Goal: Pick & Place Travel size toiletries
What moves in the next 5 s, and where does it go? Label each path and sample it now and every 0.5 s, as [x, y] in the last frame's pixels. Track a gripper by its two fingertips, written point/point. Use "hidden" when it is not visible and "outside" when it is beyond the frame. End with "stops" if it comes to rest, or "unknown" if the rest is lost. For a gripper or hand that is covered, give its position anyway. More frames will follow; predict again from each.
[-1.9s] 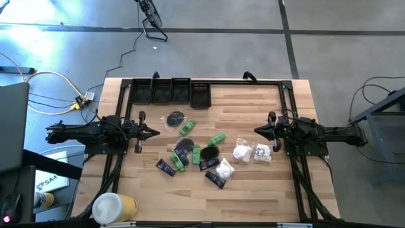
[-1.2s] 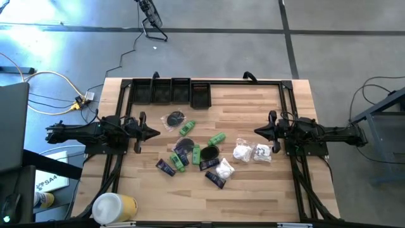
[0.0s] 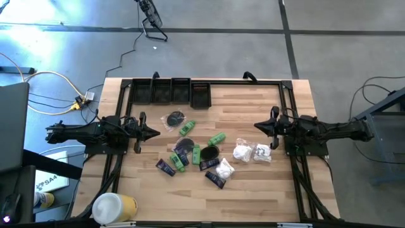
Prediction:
robot's right gripper: [254, 125]/[254, 125] [248, 128]/[248, 128] [247, 140]/[247, 140] [245, 139]/[245, 139] [242, 140]/[246, 136] [241, 141]/[248, 135] [242, 146]/[249, 140] [243, 151]/[249, 144] [246, 158]/[252, 152] [241, 157]/[248, 152] [240, 158]/[246, 153]

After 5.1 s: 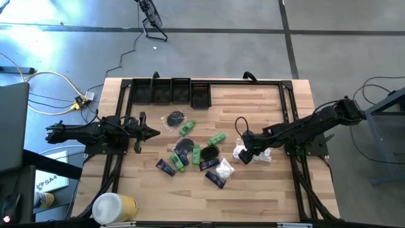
clear bag of cotton balls: [243, 151] [243, 151] [243, 151] [243, 151] [241, 149] [240, 138] [239, 132] stops
robot's right gripper: [240, 158]/[245, 153] [241, 156]/[244, 154] [242, 157]/[244, 156] [244, 157]/[244, 157] [242, 156]/[242, 156] [240, 143]/[240, 143] [240, 136]/[240, 136] [236, 135]/[236, 135] [243, 135]/[243, 135] [254, 138]/[254, 138] [253, 137]/[257, 135]

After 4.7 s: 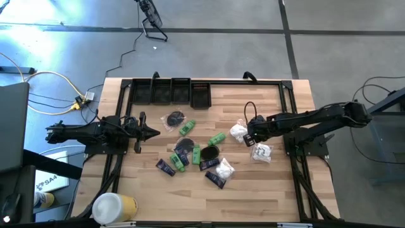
robot's right gripper: [255, 137]/[255, 137] [252, 137]/[258, 134] [249, 138]/[256, 136] [245, 136]/[251, 136] [242, 136]/[247, 136] [241, 130]/[246, 131] [243, 126]/[249, 128] [240, 126]/[246, 127] [242, 128]/[246, 129] [243, 129]/[245, 130] [245, 128]/[245, 129]

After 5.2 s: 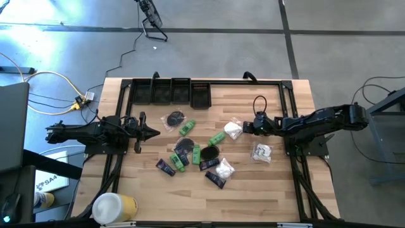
clear bag of cotton balls: [234, 129] [232, 125] [230, 123] [227, 124] [227, 124] [228, 121] [222, 125] [213, 129] [204, 133] stops
robot's left gripper: [160, 134]/[160, 134] [160, 133]/[160, 133] [160, 133]/[160, 133] [160, 125]/[160, 127] [160, 121]/[160, 128] [162, 119]/[163, 126] [170, 122]/[171, 129] [180, 120]/[182, 129] [191, 121]/[190, 130] [197, 125]/[196, 133] [202, 128]/[201, 136]
robot's right gripper: [245, 129]/[245, 129] [241, 127]/[241, 127] [237, 120]/[237, 120] [235, 122]/[235, 122] [235, 124]/[235, 124] [235, 123]/[235, 123] [232, 126]/[232, 126] [219, 132]/[219, 132] [213, 133]/[213, 133] stops

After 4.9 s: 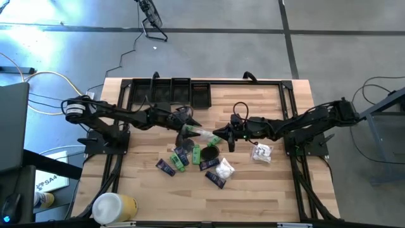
clear bag of cotton balls: [202, 132] [202, 132] [203, 133] [203, 133] [201, 127] [198, 113] [191, 99] [166, 84] [149, 78] [145, 83] hidden
robot's left gripper: [202, 127]/[201, 135] [203, 127]/[201, 135] [202, 129]/[202, 132] [202, 131]/[202, 131] [202, 131]/[202, 131] [202, 123]/[202, 123] [186, 95]/[186, 95] [158, 79]/[158, 79] [146, 80]/[146, 80] [143, 87]/[143, 87] [141, 86]/[143, 86]
robot's right gripper: [213, 132]/[213, 132] [213, 132]/[213, 132] [213, 132]/[213, 132] [213, 132]/[213, 132] [213, 134]/[214, 130] [215, 132]/[215, 125] [215, 123]/[217, 117] [216, 117]/[218, 111] stops

